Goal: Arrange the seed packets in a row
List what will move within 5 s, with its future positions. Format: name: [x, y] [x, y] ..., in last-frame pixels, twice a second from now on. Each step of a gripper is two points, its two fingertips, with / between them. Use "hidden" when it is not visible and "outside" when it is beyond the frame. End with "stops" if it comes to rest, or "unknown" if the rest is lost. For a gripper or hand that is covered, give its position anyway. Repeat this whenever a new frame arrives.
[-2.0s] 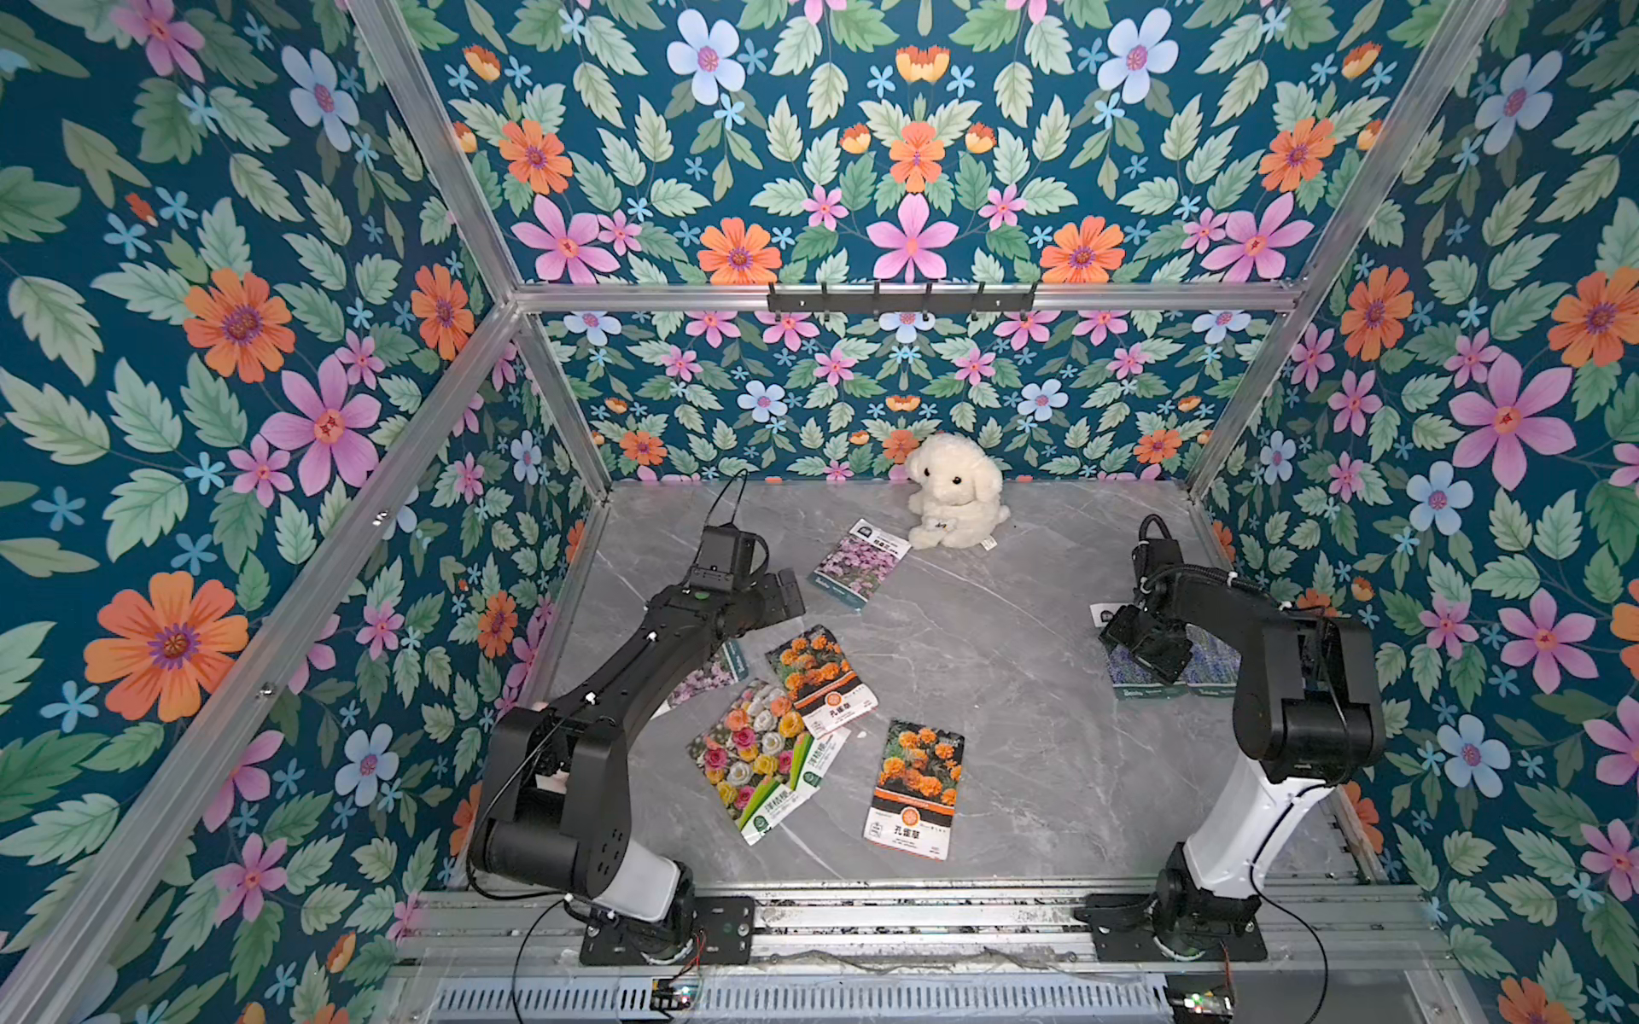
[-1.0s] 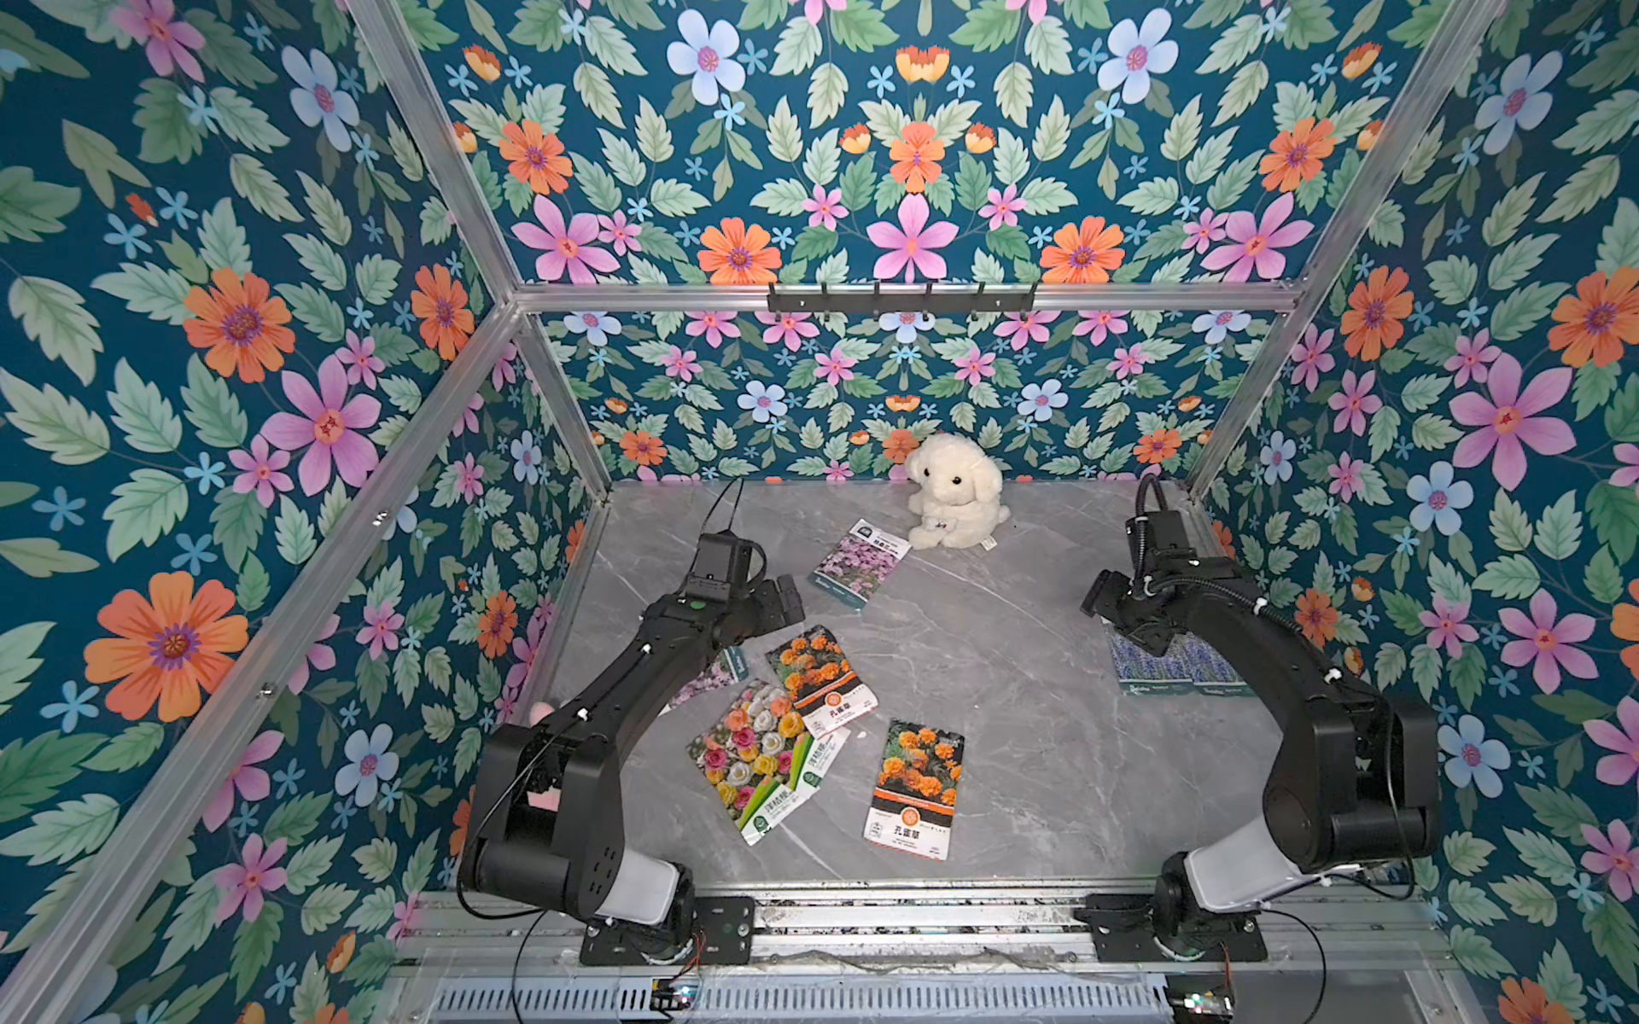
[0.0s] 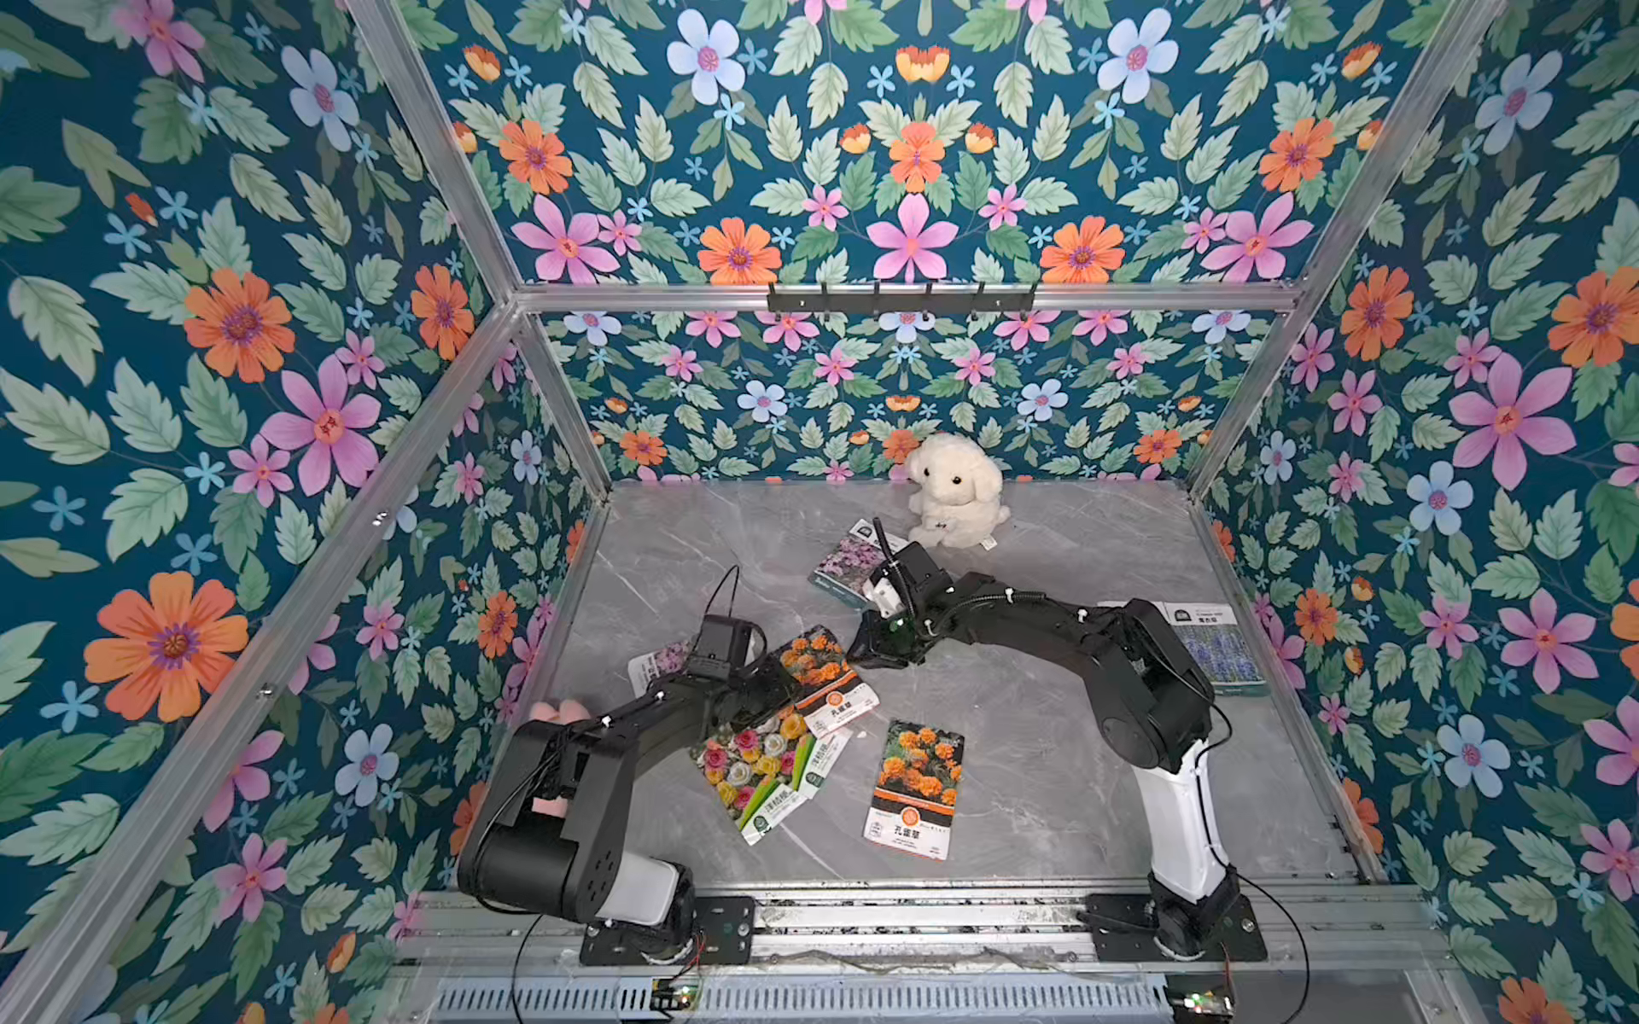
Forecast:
orange marigold seed packet: [819, 678] [822, 676] [845, 659] [912, 639] [1024, 633] [1063, 639] [1073, 642] [1057, 644] stops
robot's left gripper: [782, 700]/[800, 687] [789, 697]/[805, 685] [807, 663]/[808, 662] [897, 637]/[898, 636] [1018, 627]/[1019, 626] [1048, 637]/[1049, 636] [1059, 640]/[1060, 639] [1039, 640]/[1067, 622] [956, 637]/[1001, 619] [867, 635]/[917, 615] [857, 635]/[908, 614]
robot's right gripper: [847, 658]/[859, 661] [846, 675]/[857, 678] [868, 652]/[885, 657] [1011, 587]/[1052, 611] [1093, 601]/[1147, 633] [1111, 609]/[1167, 642] [1108, 614]/[1163, 648] [1110, 614]/[1165, 649] [1069, 633]/[1125, 657] [996, 650]/[1051, 660] [1002, 660]/[1058, 668]

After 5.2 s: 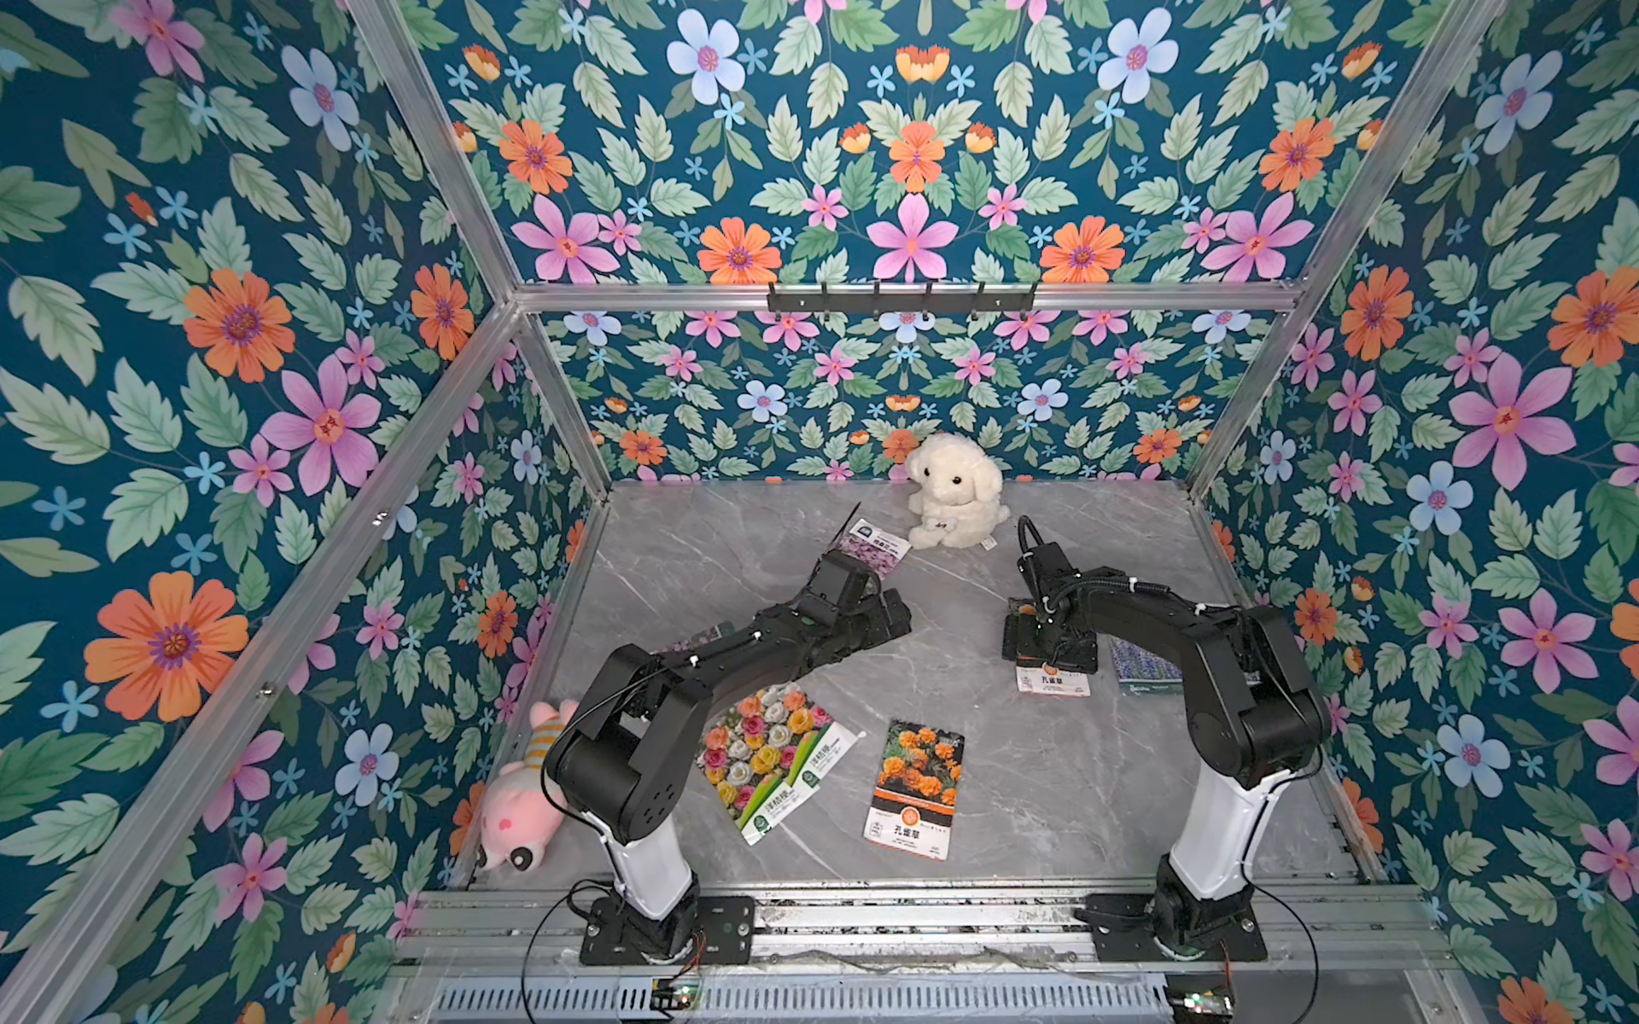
orange marigold seed packet: [914, 786] [914, 786] [914, 786] [914, 786] [914, 786] [914, 786] [913, 787] [913, 788] [922, 763] [960, 691] [1001, 632]
robot's left gripper: [858, 635]/[908, 614] [858, 635]/[909, 614] [858, 635]/[908, 614] [856, 630]/[906, 609] [841, 699]/[885, 686] [861, 756]/[884, 750] [865, 748]/[889, 742] [871, 769]/[889, 764] [896, 757]/[897, 757] [937, 655]/[938, 655] [981, 613]/[982, 612]
robot's right gripper: [1014, 660]/[1069, 670] [1031, 658]/[1083, 668] [1036, 660]/[1092, 668] [1043, 624]/[1103, 634] [989, 693]/[1032, 701] [941, 746]/[958, 750] [939, 758]/[956, 761] [939, 760]/[955, 762] [952, 729]/[971, 734] [1031, 608]/[1080, 631] [1055, 614]/[1112, 637]

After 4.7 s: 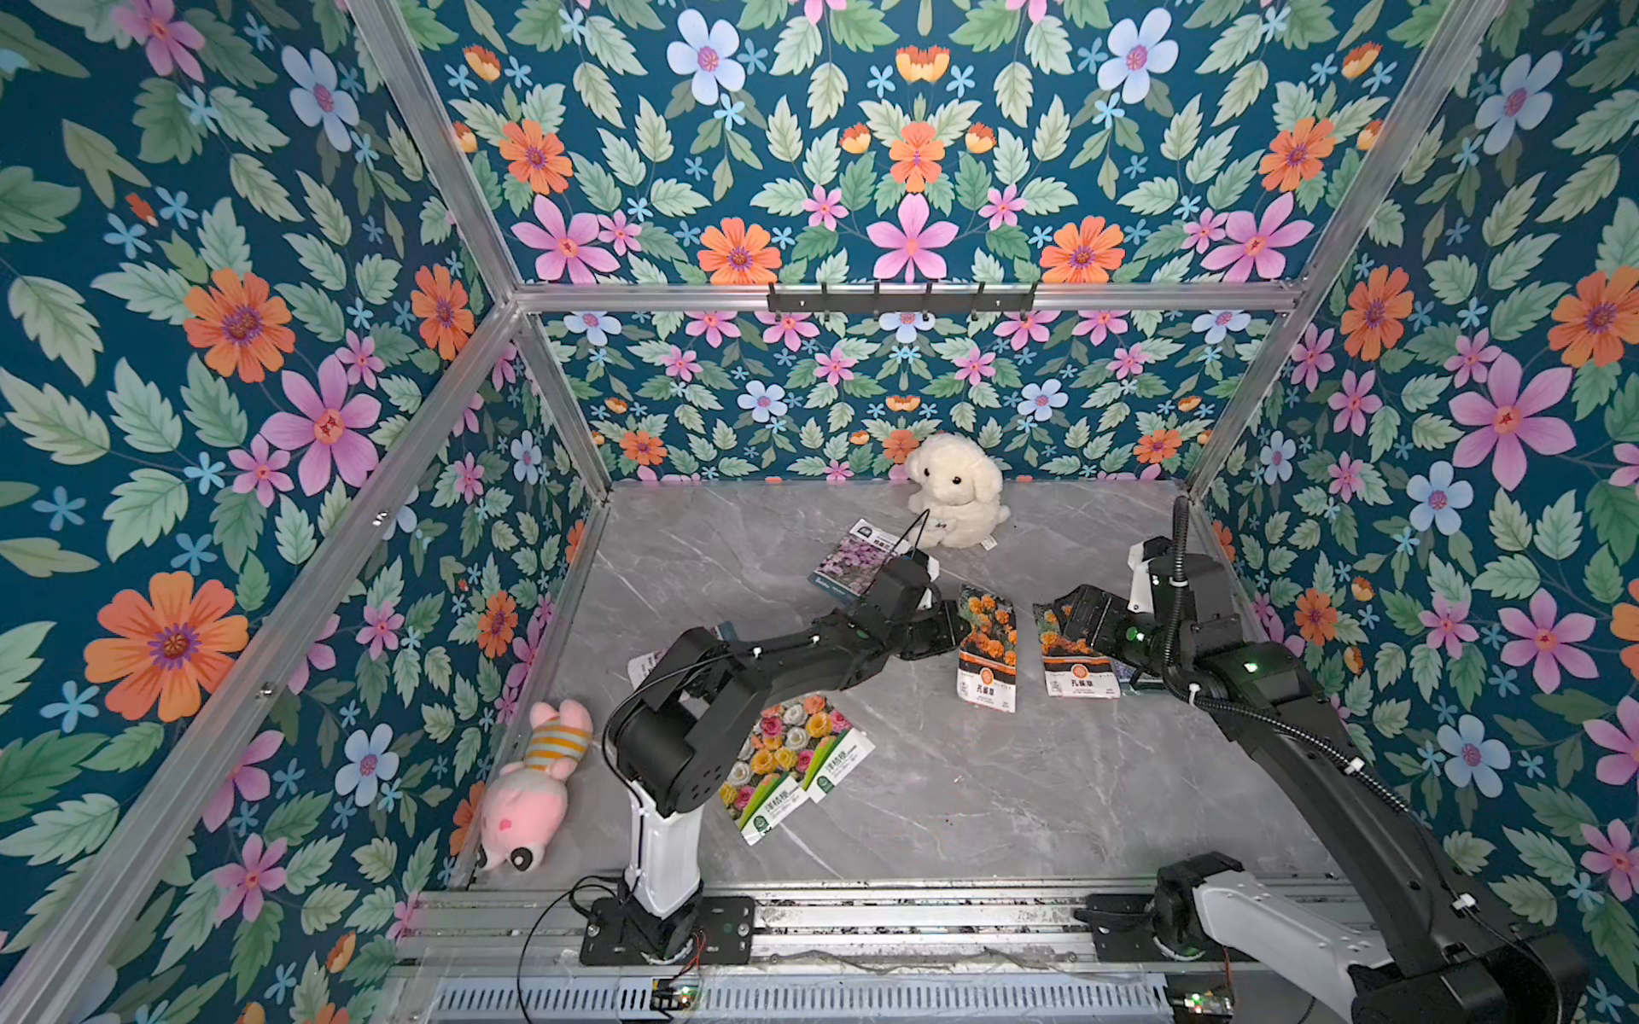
robot's left gripper: [967, 627]/[968, 626] [985, 616]/[985, 615] [985, 626]/[986, 625] [981, 629]/[983, 627] [950, 625]/[988, 608] [833, 607]/[885, 593] [786, 553]/[822, 544] [808, 558]/[826, 555] [822, 584]/[833, 581] [822, 586]/[833, 581] [835, 583]/[844, 578]
robot's right gripper: [1054, 605]/[1109, 629] [1055, 617]/[1112, 641] [1052, 624]/[1110, 649] [1050, 627]/[1107, 652] [1057, 620]/[1113, 648] [1011, 616]/[1061, 643] [919, 589]/[960, 613] [878, 586]/[908, 602] [876, 581]/[901, 592] stops

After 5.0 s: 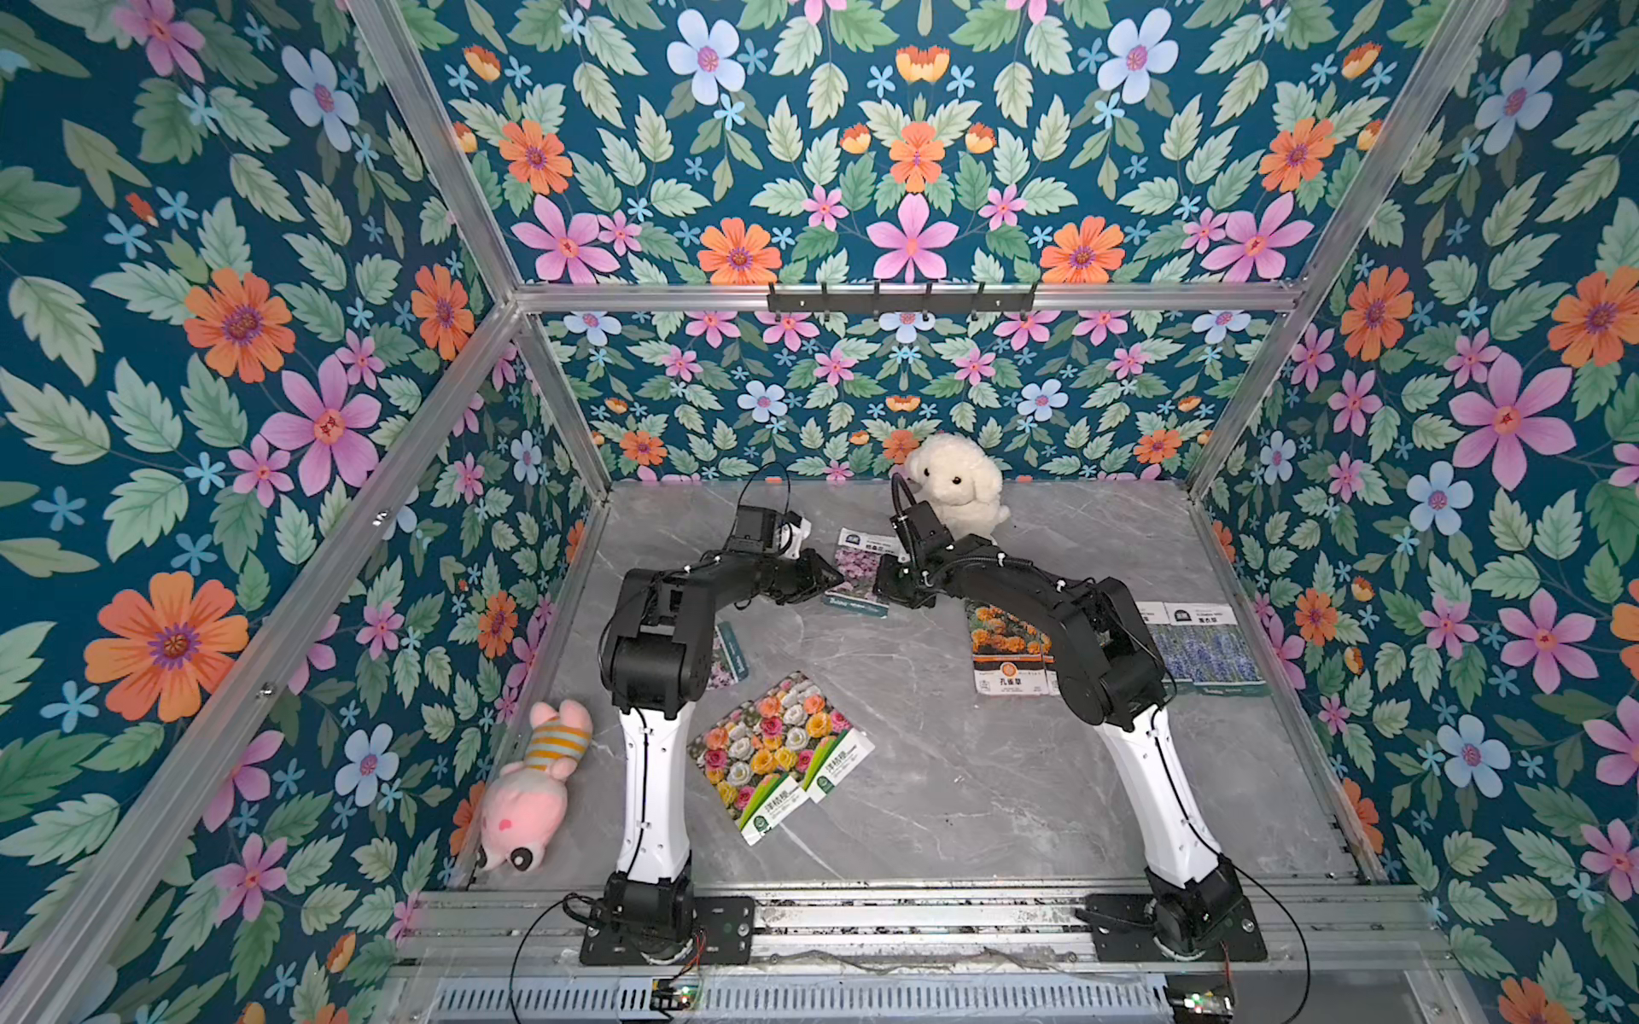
pink flower seed packet: [863, 571] [854, 573] [875, 598] [928, 621] [932, 627] [930, 641] stops
robot's left gripper: [835, 583]/[844, 578] [842, 584]/[843, 584] [851, 607]/[853, 606] [914, 639]/[916, 639] [917, 644]/[919, 643] [916, 657]/[918, 656] [907, 661]/[929, 654] [821, 624]/[875, 612] [680, 668]/[726, 638] [659, 694]/[687, 668] [680, 675]/[699, 658]
robot's right gripper: [876, 590]/[890, 594] [891, 582]/[909, 587] [985, 593]/[1028, 614] [1048, 615]/[1097, 643] [1040, 619]/[1088, 646] [1036, 621]/[1083, 649] [1033, 623]/[1079, 651] [1009, 624]/[1059, 651] [852, 630]/[895, 645] [760, 645]/[787, 660] [770, 643]/[794, 654]

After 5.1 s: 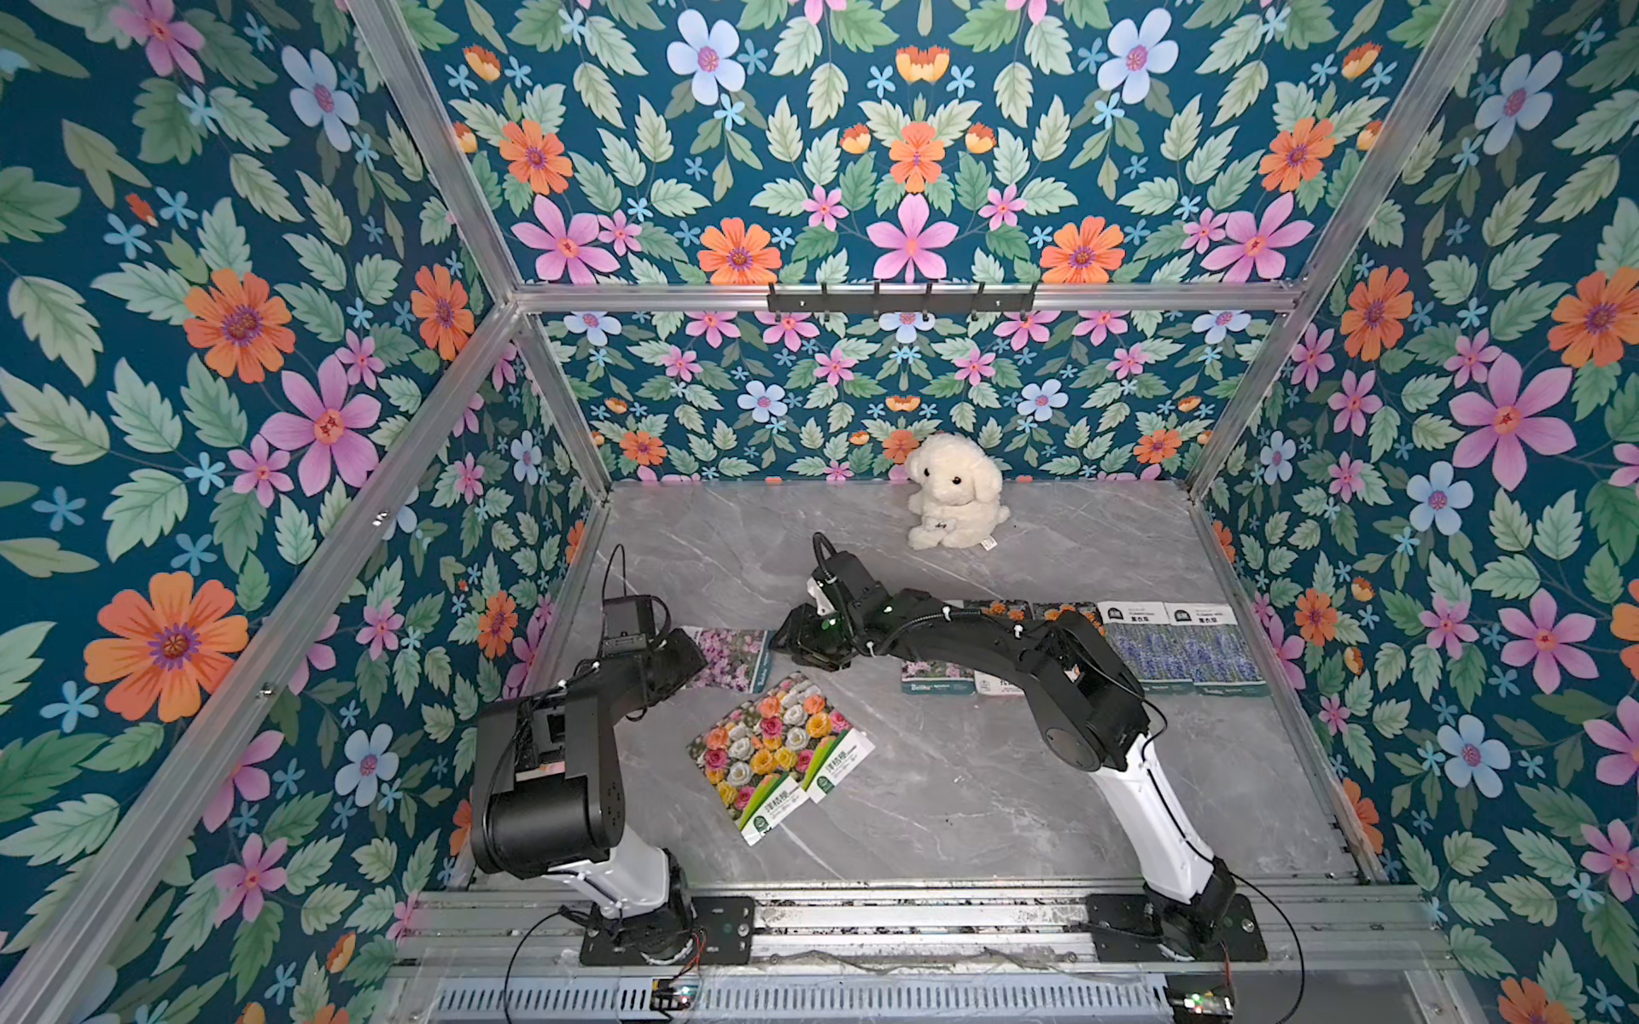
pink flower seed packet: [714, 658] [718, 658] [718, 658] [728, 643] [788, 575] [805, 542] [810, 541] [818, 557] [832, 601] [853, 629] [861, 638]
robot's left gripper: [682, 674]/[701, 657] [684, 672]/[702, 656] [685, 671]/[703, 656] [684, 675]/[705, 657] [733, 616]/[763, 584] [797, 572]/[808, 552] [802, 559]/[804, 555] [808, 564]/[809, 562] [821, 609]/[824, 608] [838, 628]/[841, 628] [842, 640]/[844, 640]
robot's right gripper: [771, 643]/[793, 654] [765, 653]/[781, 661] [756, 646]/[766, 652] [763, 643]/[764, 643] [831, 580]/[832, 581] [849, 561]/[849, 562] [852, 562]/[852, 563] [897, 554]/[910, 583] [1003, 585]/[1037, 619] [1014, 603]/[1051, 638] [1010, 607]/[1048, 641]

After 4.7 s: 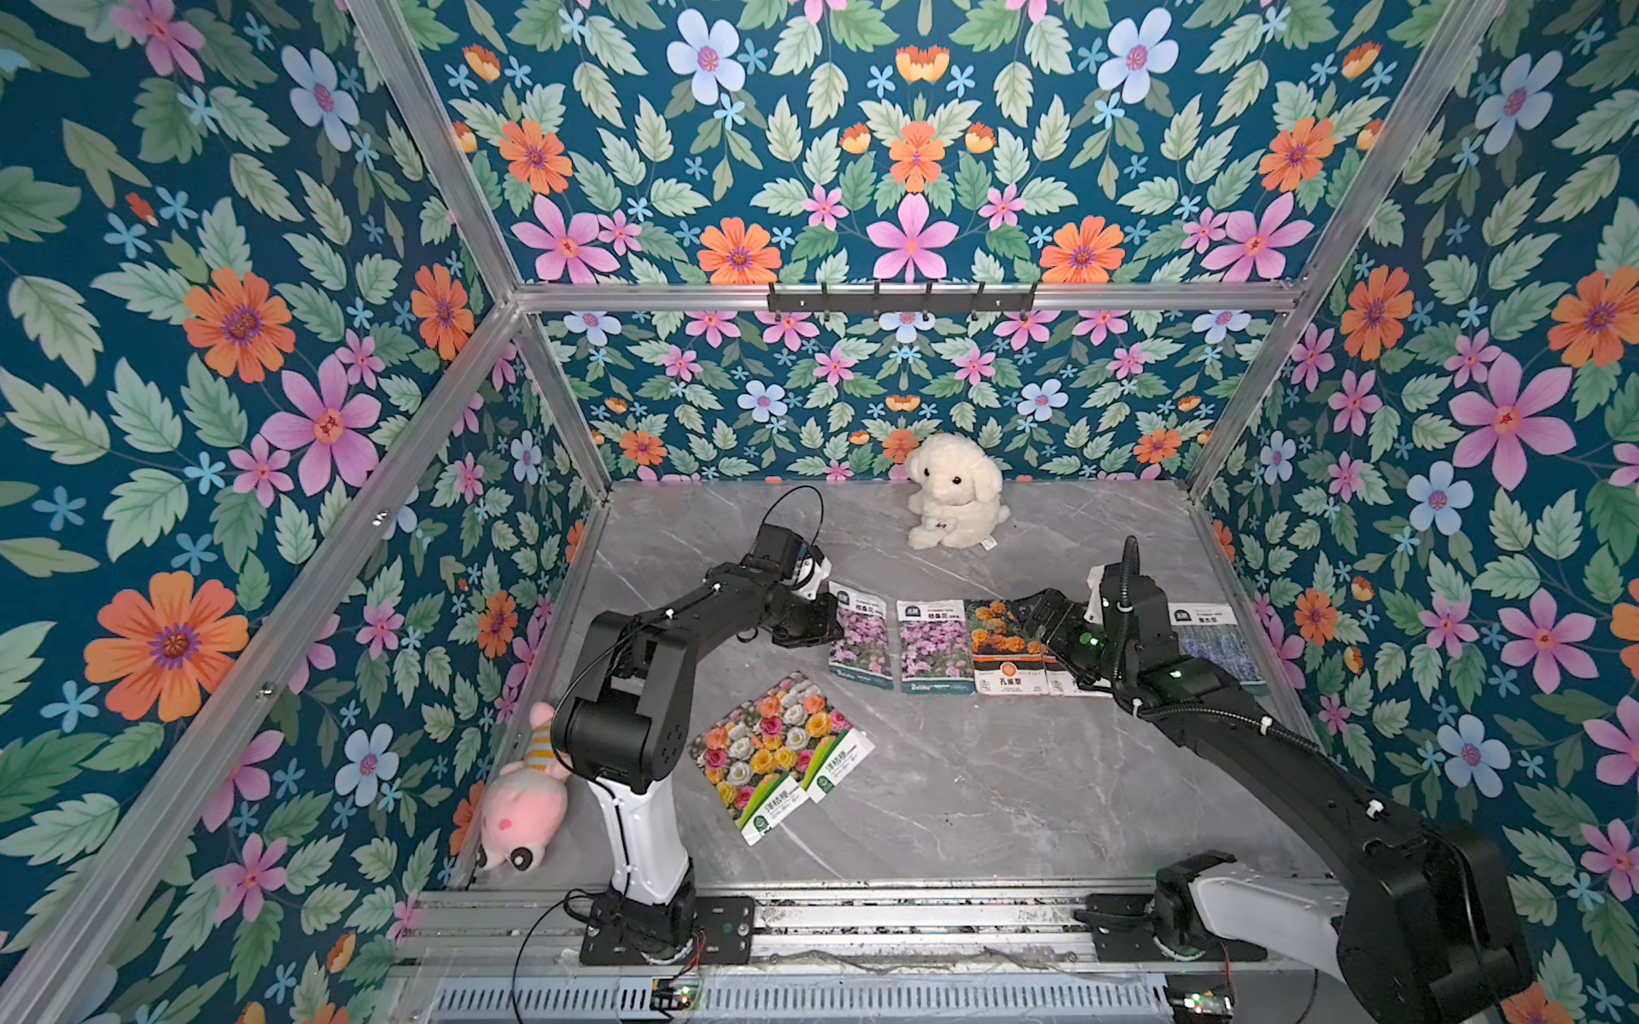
multicolour flower seed packet: [807, 735] [807, 735] [807, 735] [807, 735] [807, 735] [807, 735] [807, 735] [800, 733] [791, 730] [782, 681] [776, 626]
robot's left gripper: [840, 635]/[842, 634] [843, 645]/[845, 644] [841, 646]/[849, 645] [805, 627]/[843, 622] [734, 698]/[789, 676] [742, 739]/[771, 713] [750, 747]/[772, 725] [760, 735]/[773, 720] [771, 718]/[777, 710] [759, 681]/[761, 680] [770, 588]/[771, 587]
robot's right gripper: [1012, 606]/[1049, 640] [1009, 609]/[1047, 644] [1004, 615]/[1041, 651] [980, 611]/[1022, 641] [880, 677]/[926, 686] [831, 699]/[857, 694] [829, 713]/[848, 708] [826, 720]/[841, 716] [817, 722]/[832, 720] [844, 672]/[876, 674] [950, 613]/[1003, 626]

